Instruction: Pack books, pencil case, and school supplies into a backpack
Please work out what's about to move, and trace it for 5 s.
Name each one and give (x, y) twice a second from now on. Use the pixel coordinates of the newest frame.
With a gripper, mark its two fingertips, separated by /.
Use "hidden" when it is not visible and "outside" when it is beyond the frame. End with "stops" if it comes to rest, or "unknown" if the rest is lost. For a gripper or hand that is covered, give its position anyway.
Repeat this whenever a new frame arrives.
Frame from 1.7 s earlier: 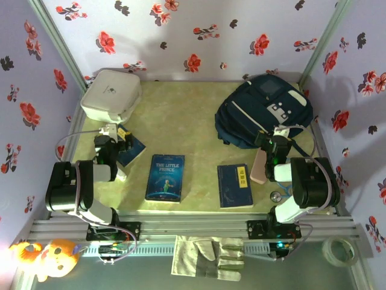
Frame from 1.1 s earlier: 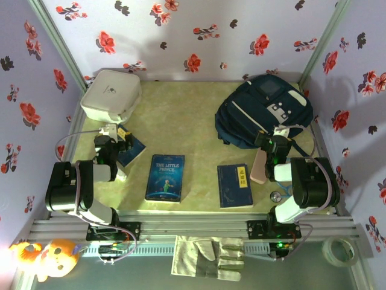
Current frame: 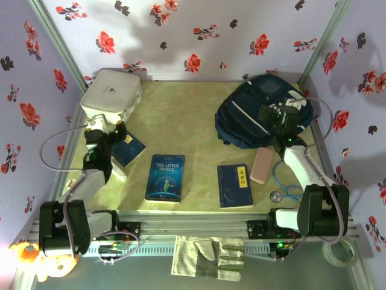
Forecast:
navy blue backpack: (263, 111) (263, 111) (259, 111) (237, 113) (216, 114) (202, 115) (200, 113) stops
left gripper: (121, 123)/(127, 134) (124, 120)/(129, 131) (129, 117)/(134, 128) (149, 118)/(152, 128) (169, 119)/(170, 128) (183, 120)/(183, 129) (190, 123)/(189, 132) (200, 128)/(196, 136) (209, 133)/(201, 140) (203, 137)/(196, 143) (202, 136)/(198, 139)
right gripper: (264, 107)/(260, 117) (245, 103)/(242, 112) (230, 101)/(227, 108) (225, 105)/(222, 112) (220, 110)/(218, 115) (220, 113)/(218, 118) (225, 113)/(223, 118) (229, 109)/(227, 117) (234, 106)/(230, 116) (239, 114)/(234, 123) (239, 118)/(234, 128)

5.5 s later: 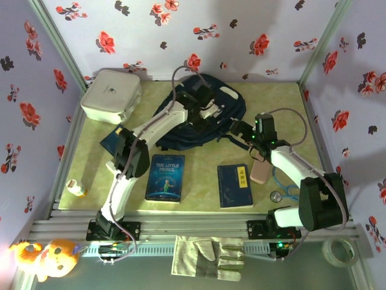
left gripper: (205, 128)/(201, 131) (204, 116)/(200, 119) (204, 111)/(200, 114) (202, 110)/(199, 113) (201, 109)/(197, 112) (200, 108)/(196, 111) (200, 108)/(196, 111) (202, 108)/(199, 111) (204, 108)/(202, 111) stops
right gripper: (235, 121)/(231, 131) (229, 122)/(224, 130) (225, 119)/(220, 129) (224, 117)/(219, 128) (223, 115)/(219, 127) (222, 114)/(219, 126) (221, 121)/(218, 129) (217, 128)/(215, 136) (212, 134)/(211, 143) (212, 133)/(210, 141) (209, 135)/(208, 142)

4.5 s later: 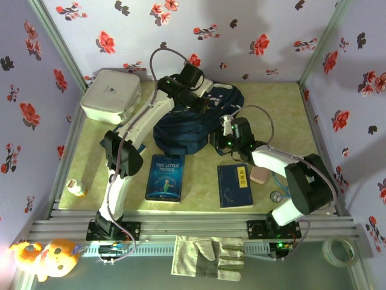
left gripper: (205, 108)/(203, 111) (206, 107)/(204, 110) (207, 106)/(205, 110) (209, 105)/(207, 109) (208, 105)/(206, 108) (207, 103)/(205, 109) (201, 99)/(199, 109) (192, 108)/(191, 119) (195, 134)/(194, 144) (194, 133)/(192, 142) (194, 137)/(192, 142)
right gripper: (212, 133)/(210, 141) (209, 135)/(208, 142) (207, 137)/(206, 143) (204, 139)/(203, 144) (210, 127)/(214, 138) (213, 119)/(217, 130) (211, 118)/(213, 123) (208, 117)/(210, 121) (203, 115)/(204, 119) stops

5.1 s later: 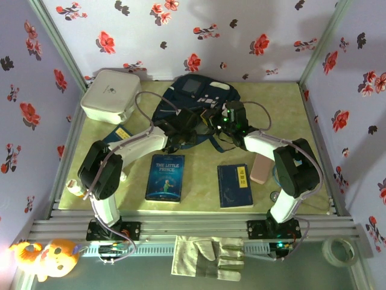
left gripper: (194, 138)/(192, 142) (188, 138)/(186, 142) (181, 138)/(179, 142) (176, 139)/(175, 143) (178, 142)/(176, 146) (180, 146)/(178, 149) (177, 143)/(176, 147) (176, 142)/(174, 146) (174, 142)/(173, 146) (176, 144)/(175, 147) (178, 146)/(177, 149)

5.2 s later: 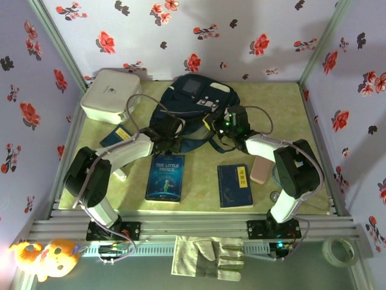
navy blue backpack: (195, 113) (201, 111) (208, 112) (210, 114) (209, 114) (206, 112) stops
left gripper: (179, 146)/(177, 150) (173, 142)/(171, 146) (191, 143)/(189, 146) (198, 143)/(197, 146) (197, 144)/(195, 147) (186, 143)/(185, 146) (186, 143)/(184, 146) (189, 144)/(187, 147) (192, 145)/(190, 149) (188, 140)/(186, 143) (176, 128)/(174, 132)
right gripper: (204, 119)/(206, 123) (219, 116)/(221, 120) (232, 117)/(240, 133) (218, 133)/(229, 152) (218, 137)/(226, 150) (219, 132)/(225, 142) (220, 131)/(226, 140) (219, 135)/(225, 145) (217, 139)/(223, 149) (217, 142)/(223, 152) (213, 141)/(220, 152)

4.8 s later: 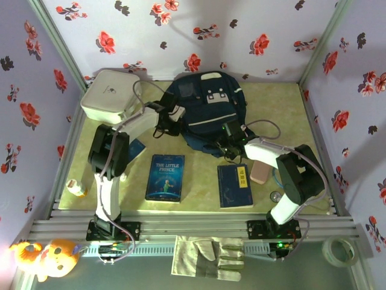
The Little Prince book: (165, 178) (165, 178) (165, 178) (165, 178) (166, 178) (166, 175) (166, 172) (167, 172) (171, 165) (171, 148) (170, 129)
left gripper: (179, 131)/(177, 134) (171, 123)/(169, 129) (162, 123)/(161, 132) (157, 146)/(158, 156) (157, 156)/(160, 166) (157, 162)/(157, 172) (156, 166)/(152, 177) (160, 169)/(150, 179) (164, 163)/(163, 169) (164, 148)/(165, 152) (164, 130)/(164, 135)
right gripper: (217, 142)/(223, 152) (209, 138)/(217, 151) (199, 136)/(207, 149) (182, 150)/(184, 159) (175, 156)/(176, 166) (173, 152)/(174, 161) (172, 151)/(173, 161) (173, 153)/(174, 163) (175, 152)/(176, 161) (180, 142)/(184, 153) (185, 130)/(193, 143)

